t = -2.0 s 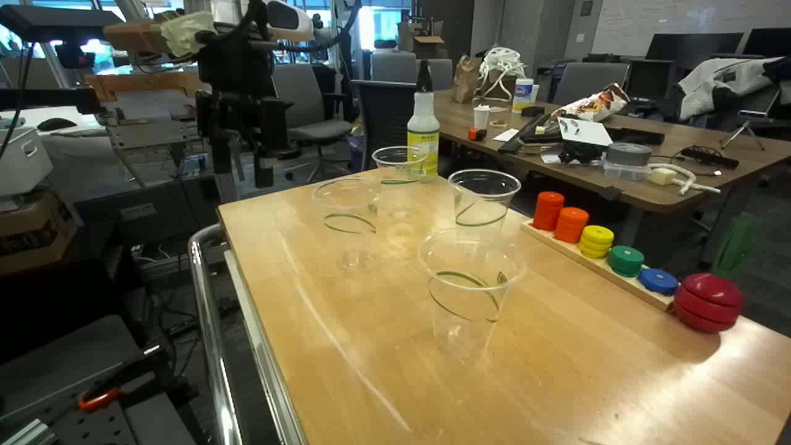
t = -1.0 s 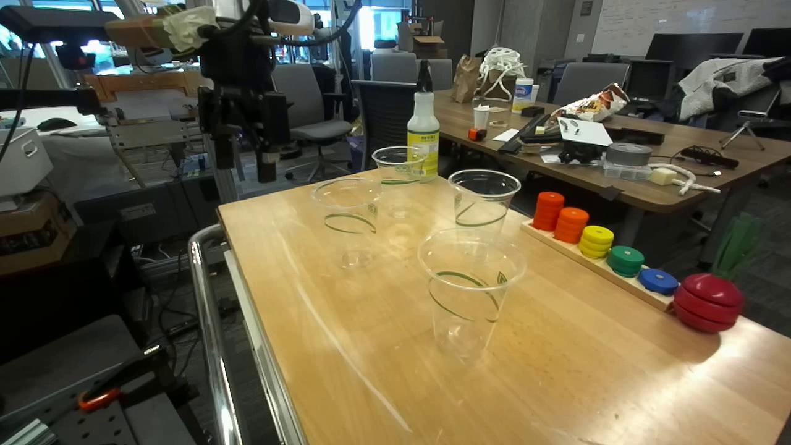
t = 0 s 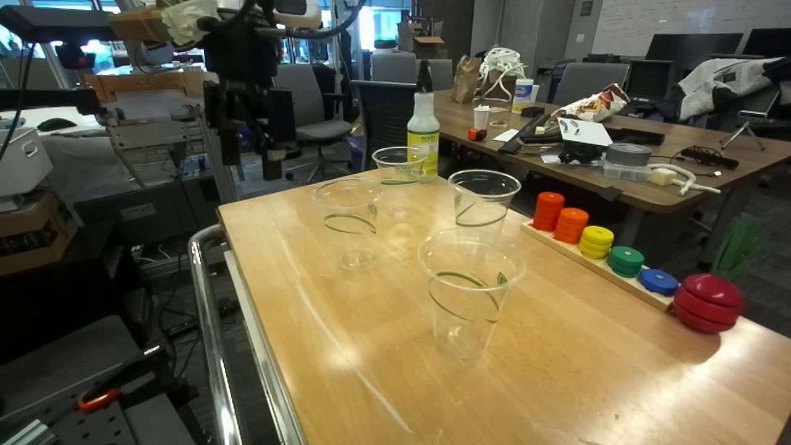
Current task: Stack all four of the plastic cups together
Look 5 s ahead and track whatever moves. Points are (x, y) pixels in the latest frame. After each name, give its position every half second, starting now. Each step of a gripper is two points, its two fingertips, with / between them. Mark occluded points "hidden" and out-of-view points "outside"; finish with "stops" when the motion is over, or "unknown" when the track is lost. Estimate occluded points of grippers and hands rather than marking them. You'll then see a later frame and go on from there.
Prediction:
clear plastic cup with green stripe: (350, 222) (350, 222) (350, 222) (350, 222) (350, 222) (345, 221) (332, 185) (338, 96) (373, 60) (384, 100) (385, 130)
gripper: (273, 180)/(234, 167) (297, 163)/(265, 144) (340, 190)/(310, 162) (376, 207)/(346, 179) (364, 219)/(349, 205) (351, 209)/(349, 207) (337, 177)/(334, 174) (338, 68)/(335, 66) (388, 36)/(385, 34) (400, 85)/(398, 83) (403, 117)/(400, 115)

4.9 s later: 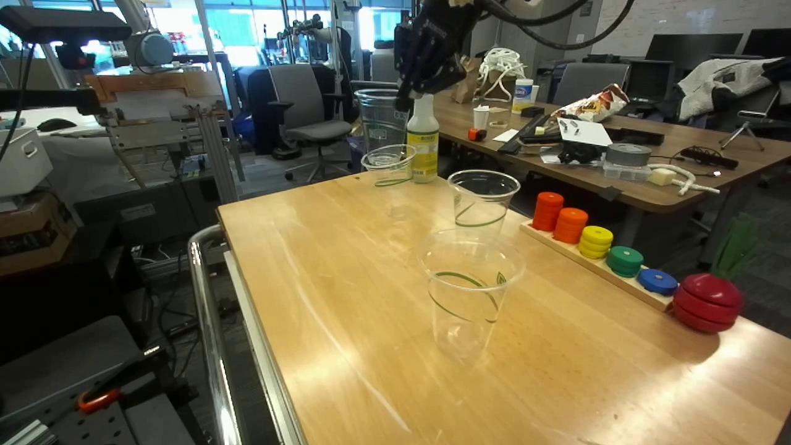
clear plastic cup with green stripe: (384, 126) (390, 158) (393, 176) (395, 181) (396, 181) (397, 180) (396, 174) (395, 168) (390, 132) (399, 98) (428, 95)
clear plastic cup with green stripe: (393, 182) (395, 184) (395, 185) (396, 186) (396, 186) (397, 185) (396, 179) (396, 173) (391, 138) (400, 105) (430, 101)
gripper: (402, 114)/(399, 111) (405, 136)/(402, 133) (419, 155)/(398, 138) (433, 164)/(394, 138) (432, 175)/(392, 152) (423, 184)/(397, 168) (412, 181)/(408, 178) (409, 183)/(407, 180) (395, 138)/(393, 135) (407, 87)/(404, 84) (433, 93)/(430, 89)

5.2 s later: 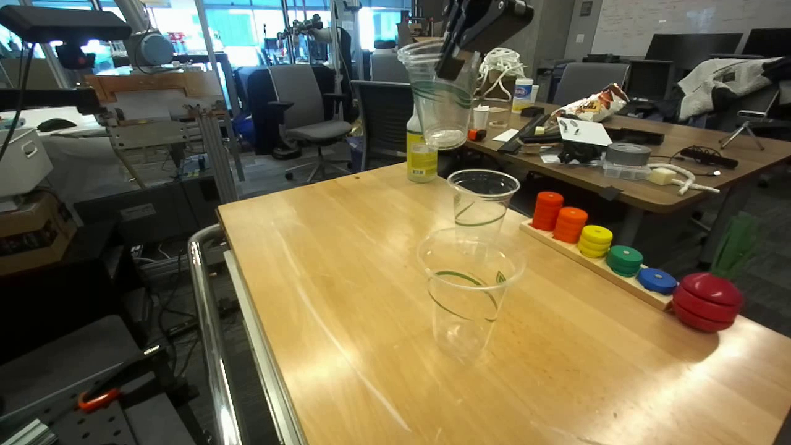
clear plastic cup with green stripe: (441, 91) (460, 94) (475, 130) (475, 137) (470, 184) (476, 204) stops
clear plastic cup with green stripe: (442, 98) (460, 100) (475, 136) (475, 143) (470, 190) (476, 209) stops
gripper: (445, 82)/(443, 78) (466, 78)/(464, 75) (483, 118)/(482, 115) (490, 126)/(488, 123) (483, 147)/(477, 137) (496, 159)/(474, 124) (517, 165)/(484, 130) (534, 192)/(494, 165) (536, 201)/(497, 173) (518, 209)/(484, 183) (491, 222)/(480, 211)

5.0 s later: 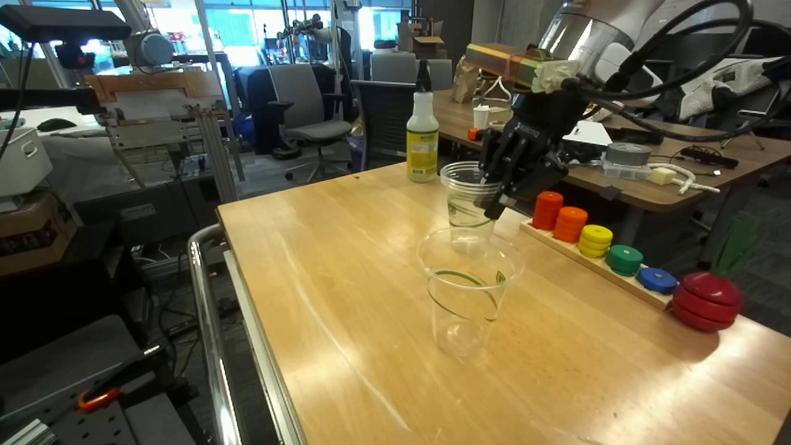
clear plastic cup with green stripe: (472, 204) (454, 167) (435, 131) (420, 130) (422, 149) (445, 164) (452, 180) (452, 202) (461, 267) (463, 288) (463, 289)
clear plastic cup with green stripe: (472, 209) (454, 173) (436, 137) (422, 137) (424, 157) (447, 171) (453, 187) (454, 210) (461, 273) (463, 292) (463, 294)
clear plastic cup with green stripe: (471, 214) (454, 178) (437, 143) (423, 143) (425, 164) (448, 179) (454, 195) (455, 217) (461, 278) (463, 297) (463, 298)
gripper: (491, 222)/(480, 211) (477, 211)/(475, 209) (454, 156)/(452, 154) (411, 132)/(410, 128) (426, 187)/(425, 182) (444, 197)/(444, 192) (444, 214)/(443, 209) (444, 233)/(444, 228) (442, 270)/(441, 227) (446, 256)/(436, 184) (380, 49)/(358, 55)

